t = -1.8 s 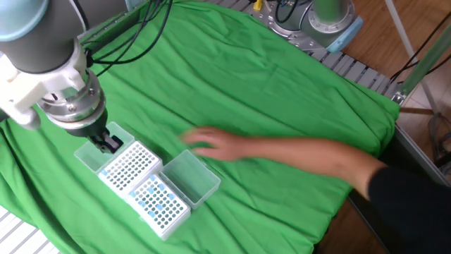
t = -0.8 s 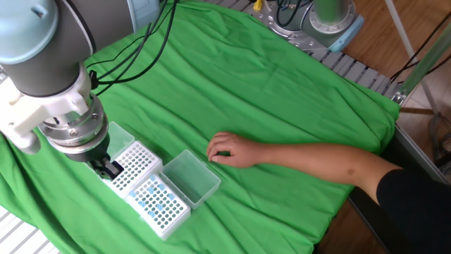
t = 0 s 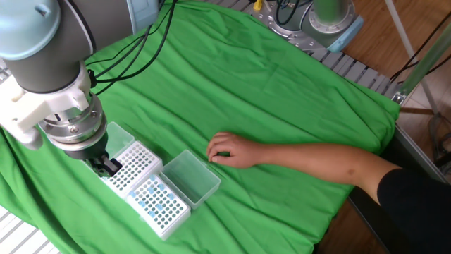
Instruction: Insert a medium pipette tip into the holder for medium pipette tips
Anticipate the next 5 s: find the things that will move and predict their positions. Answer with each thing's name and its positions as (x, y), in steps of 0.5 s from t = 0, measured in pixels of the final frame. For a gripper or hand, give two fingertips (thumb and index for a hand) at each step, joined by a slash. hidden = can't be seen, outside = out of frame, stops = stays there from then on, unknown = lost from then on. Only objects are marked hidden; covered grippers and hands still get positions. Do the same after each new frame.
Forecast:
gripper: (103, 172)/(103, 171) (105, 171)/(104, 170) (107, 170)/(106, 170) (108, 169)/(108, 169) (109, 172)/(106, 170) (112, 177)/(103, 172) (115, 179)/(106, 173) (127, 189)/(119, 183) (141, 209)/(134, 201) (148, 221)/(141, 212) (152, 223)/(145, 214)

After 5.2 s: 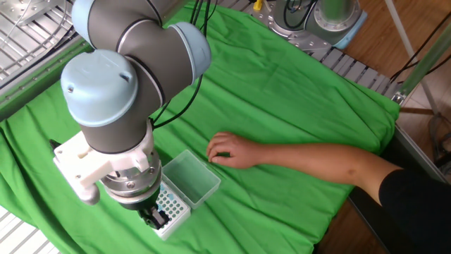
human hand: (212, 159)/(209, 161) (212, 159)/(209, 161) (212, 159)/(209, 161) (212, 159)/(209, 161) (212, 160)/(208, 159) (215, 169)/(202, 169) (216, 169)/(205, 170) stops
gripper: (153, 222)/(146, 214) (155, 218)/(148, 210) (155, 217)/(149, 209) (155, 218)/(150, 211) (154, 218)/(151, 214) (154, 211)/(153, 210) (153, 206)/(152, 206) (148, 200)/(148, 200) (140, 188)/(140, 188) (111, 174)/(111, 174) (95, 171)/(95, 171)

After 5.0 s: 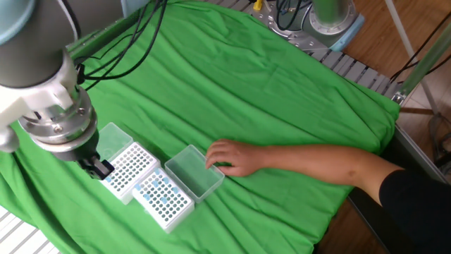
gripper: (96, 171)/(95, 171) (96, 175)/(96, 174) (100, 178)/(100, 177) (103, 180)/(103, 179) (108, 179)/(108, 179) (111, 175)/(111, 175) (111, 174)/(111, 174) (111, 175)/(110, 175) (110, 177)/(110, 177) (113, 182)/(108, 178) (116, 184)/(109, 178)

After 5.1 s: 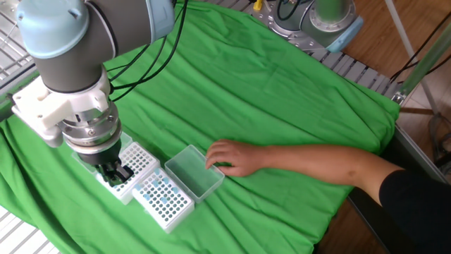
gripper: (117, 184)/(110, 178) (122, 184)/(116, 178) (136, 193)/(129, 186) (161, 202)/(153, 193) (173, 206)/(164, 196) (172, 204)/(163, 195) (172, 202)/(163, 193) (171, 202)/(163, 194) (170, 203)/(162, 195) (170, 203)/(164, 195) (168, 199)/(167, 198)

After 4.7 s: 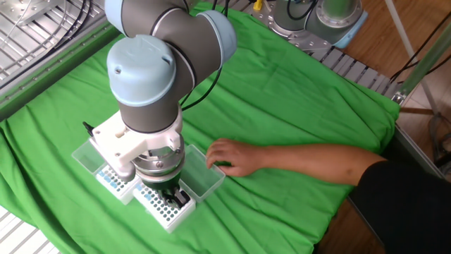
gripper: (170, 202)/(164, 196) (167, 197)/(167, 197) (166, 194)/(166, 193) (161, 193)/(161, 192) (154, 192)/(154, 192) (138, 186)/(138, 186) (114, 179)/(114, 179) (100, 179)/(99, 178) (102, 183)/(101, 183) (106, 183)/(106, 183) (112, 182)/(111, 182)

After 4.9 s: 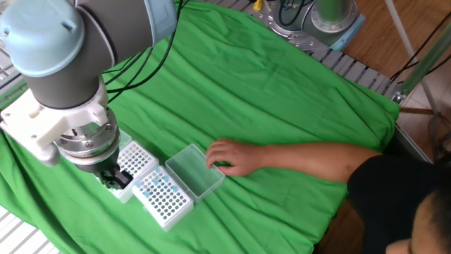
gripper: (111, 183)/(110, 182) (114, 179)/(114, 179) (115, 177)/(115, 177) (114, 177)/(114, 177) (114, 179)/(114, 179) (121, 184)/(112, 178) (123, 183)/(114, 178) (131, 187)/(123, 181) (146, 196)/(137, 189) (151, 198)/(142, 191) (152, 196)/(144, 190)

